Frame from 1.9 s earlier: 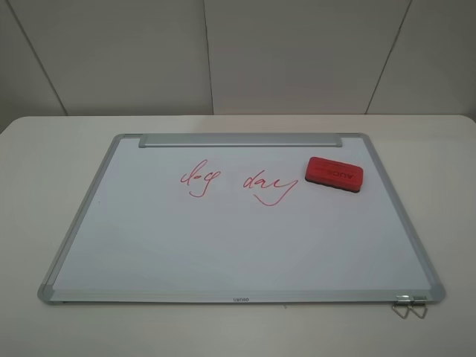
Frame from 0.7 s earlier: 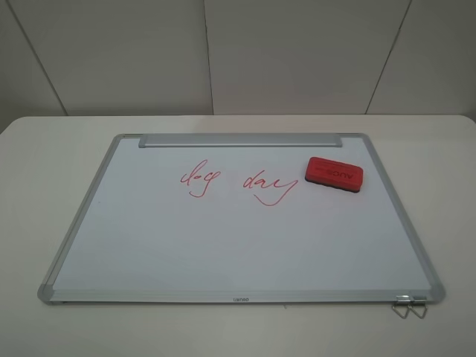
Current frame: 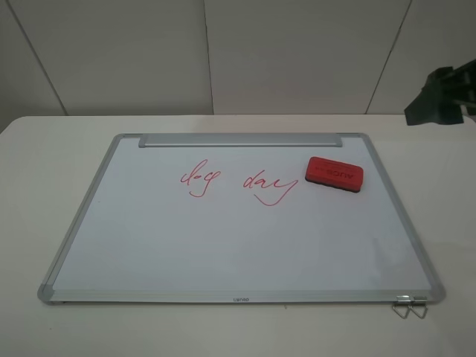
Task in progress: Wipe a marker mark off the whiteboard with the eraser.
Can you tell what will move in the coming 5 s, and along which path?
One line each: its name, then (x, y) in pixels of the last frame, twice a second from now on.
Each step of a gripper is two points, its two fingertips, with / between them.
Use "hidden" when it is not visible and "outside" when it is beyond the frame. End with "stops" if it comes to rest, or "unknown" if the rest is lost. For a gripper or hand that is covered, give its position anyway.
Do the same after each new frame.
red whiteboard eraser: (335, 174) (335, 174) (335, 174) (335, 174) (335, 174) (335, 174) (335, 174) (335, 161) (300, 156) (241, 160) (190, 169)
black robot gripper: (410, 124)/(406, 112) (349, 147)/(351, 123) (336, 164)/(341, 137) (333, 177)/(340, 149) (331, 187)/(339, 158) (331, 189)/(339, 162) (332, 189)/(338, 163) (332, 176)/(338, 150) (290, 169)/(309, 145) (229, 173)/(253, 150) (177, 181)/(204, 159)

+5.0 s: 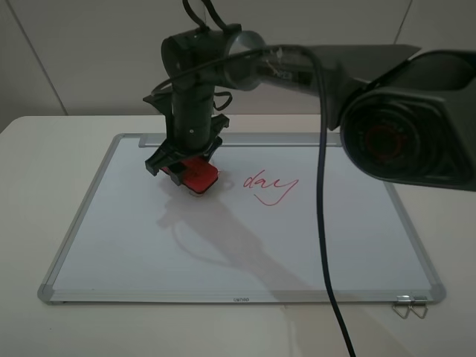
red whiteboard eraser: (190, 171) (192, 178) (188, 185) (202, 173) (218, 161) (221, 161) (191, 181) (189, 189) (214, 172) (237, 161) (207, 172)
black robot gripper: (177, 184)/(204, 161) (180, 192)/(206, 169) (176, 202)/(202, 177) (191, 188)/(215, 165) (207, 174)/(230, 154) (209, 174)/(233, 154) (180, 198)/(205, 173) (179, 207)/(203, 181) (204, 187)/(227, 164) (226, 174)/(249, 154) (196, 186)/(220, 164)

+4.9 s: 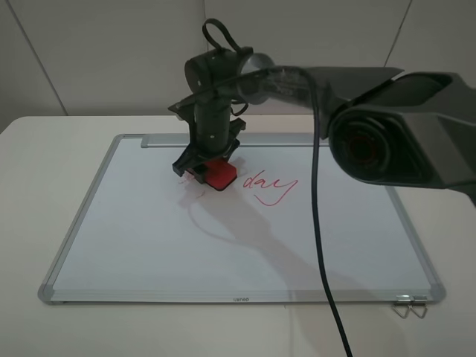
red whiteboard eraser: (211, 169) (183, 186) (192, 180) (217, 168) (206, 174) (186, 184) (176, 187) (214, 164) (219, 161) (200, 171) (210, 166)
black robot gripper: (201, 182)/(225, 161) (172, 203)/(197, 178) (182, 196)/(206, 172) (207, 181)/(229, 160) (196, 188)/(219, 166) (176, 200)/(200, 176) (166, 204)/(190, 178) (204, 177)/(227, 156) (209, 174)/(232, 153) (190, 185)/(214, 163) (199, 179)/(223, 158)

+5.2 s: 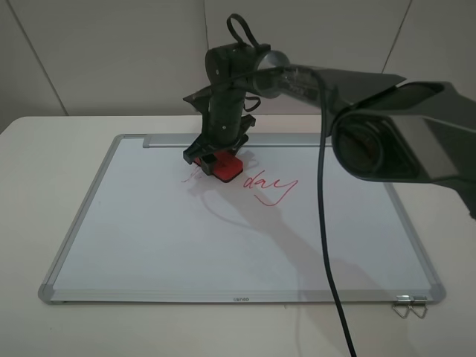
red whiteboard eraser: (218, 161) (216, 166) (216, 175) (216, 185) (212, 180) (208, 172) (212, 175) (217, 180) (230, 193) (226, 191) (212, 165)
black robot gripper: (207, 174)/(231, 154) (205, 177)/(228, 157) (205, 189)/(230, 168) (205, 200)/(231, 178) (201, 193)/(226, 172) (197, 184)/(222, 165) (200, 187)/(226, 167) (206, 193)/(231, 172) (218, 207)/(244, 186) (214, 205)/(240, 183) (200, 178)/(227, 158)

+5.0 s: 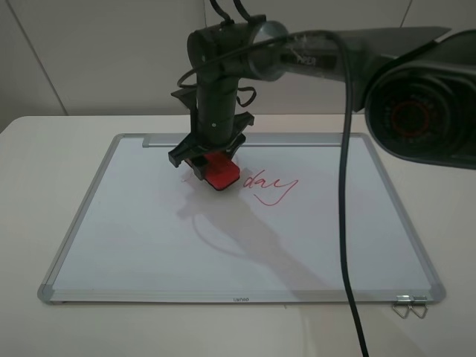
red whiteboard eraser: (212, 166) (212, 160) (216, 164) (214, 164) (212, 165) (213, 165) (222, 160) (207, 169) (210, 166) (214, 163) (217, 161)
black robot gripper: (200, 178)/(227, 158) (199, 171)/(225, 152) (205, 176)/(229, 156) (203, 177)/(228, 157) (202, 178)/(226, 158) (203, 177)/(227, 157) (211, 172)/(236, 153) (196, 181)/(221, 161) (198, 178)/(224, 159) (203, 175)/(228, 155) (205, 172)/(230, 153)

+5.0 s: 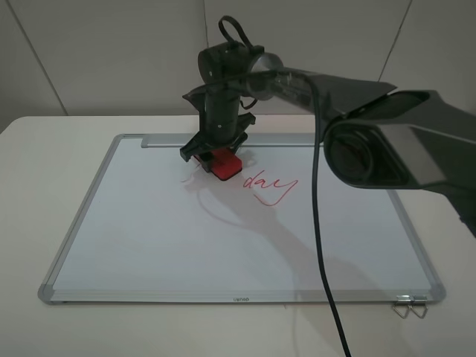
red whiteboard eraser: (218, 160) (201, 168) (193, 155) (208, 147) (306, 168) (363, 196) (369, 227) (367, 229) (364, 232) stops
black robot gripper: (207, 171)/(231, 152) (190, 181)/(215, 160) (181, 168)/(208, 146) (194, 160)/(223, 139) (290, 178)/(323, 164) (343, 202)/(383, 194) (350, 231)/(390, 225) outside outside outside outside

